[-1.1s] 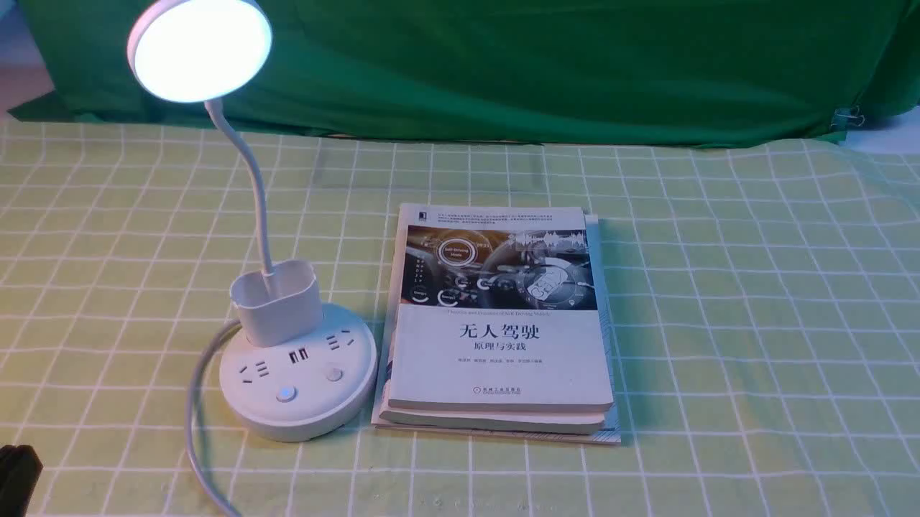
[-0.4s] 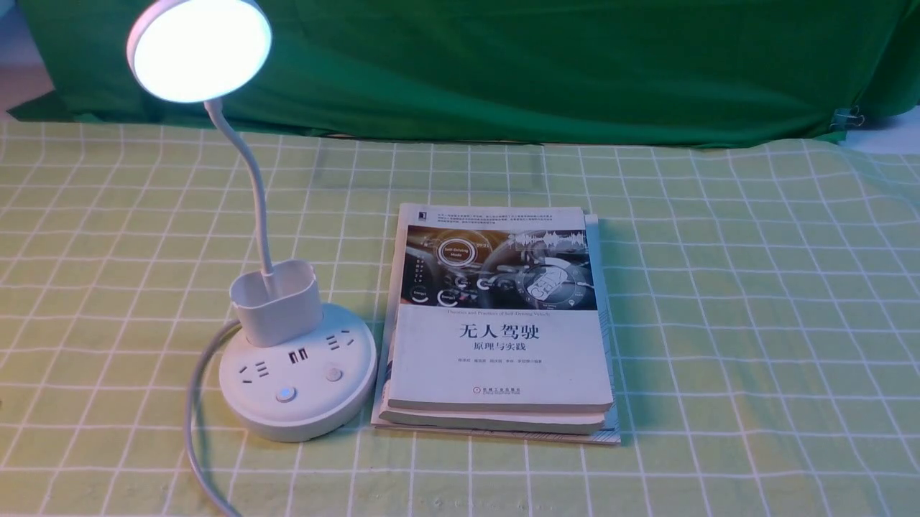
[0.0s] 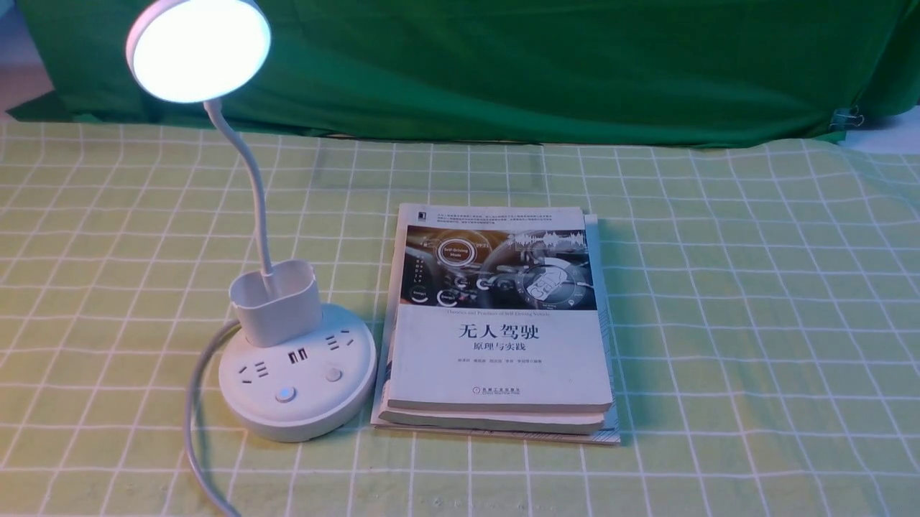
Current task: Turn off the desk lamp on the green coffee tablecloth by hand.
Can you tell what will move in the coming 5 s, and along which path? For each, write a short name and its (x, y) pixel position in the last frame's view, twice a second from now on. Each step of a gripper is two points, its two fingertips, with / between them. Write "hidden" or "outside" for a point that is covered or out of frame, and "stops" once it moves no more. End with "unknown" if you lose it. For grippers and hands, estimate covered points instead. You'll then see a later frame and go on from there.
robot's left gripper: outside (176, 426)/(177, 426) (315, 400)/(315, 400) (341, 363)/(342, 364) (342, 366)/(343, 366) (334, 362)/(335, 362) (336, 364)/(337, 364) (333, 350)/(334, 350) (262, 402)/(263, 402) (191, 404)/(194, 405) (183, 384)/(185, 385)

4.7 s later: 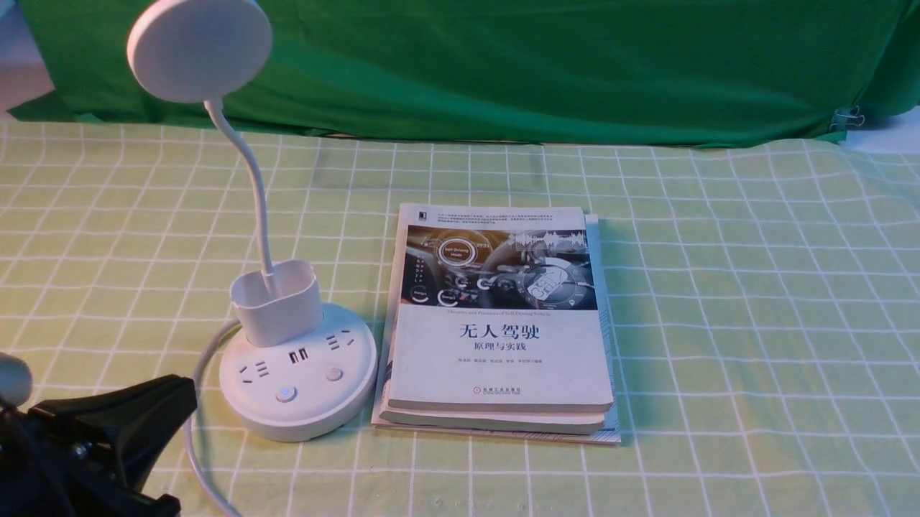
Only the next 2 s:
robot's left gripper: (188, 403)/(191, 404) (113, 366)/(115, 367) (37, 458)/(40, 458) (43, 467)/(46, 468) (43, 467)/(46, 468)

